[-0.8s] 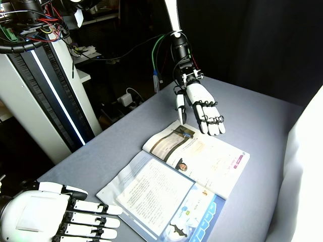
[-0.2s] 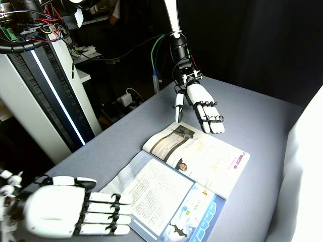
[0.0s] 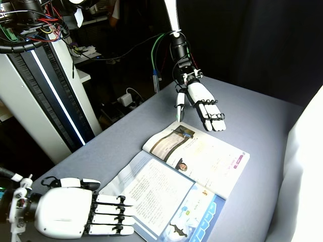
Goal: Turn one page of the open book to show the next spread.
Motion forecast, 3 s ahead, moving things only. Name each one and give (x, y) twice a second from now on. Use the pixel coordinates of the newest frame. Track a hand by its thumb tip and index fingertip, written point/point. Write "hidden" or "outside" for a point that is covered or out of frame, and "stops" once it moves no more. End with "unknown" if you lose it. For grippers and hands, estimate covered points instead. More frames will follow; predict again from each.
book page with blue printed side: (161, 201) (171, 192) (182, 178) (195, 162) (195, 150) (195, 158) (195, 158)
left white robot hand: (100, 184)/(135, 202) (114, 175)/(148, 190) (129, 161)/(161, 171) (144, 135)/(174, 137) (145, 99)/(178, 87) (128, 94)/(164, 78) (113, 135)/(155, 134)
right white robot hand: (179, 122)/(209, 131) (179, 120)/(208, 129) (178, 119)/(207, 129) (179, 118)/(206, 130) (183, 116)/(206, 128) (185, 112)/(208, 123) (184, 105)/(218, 105)

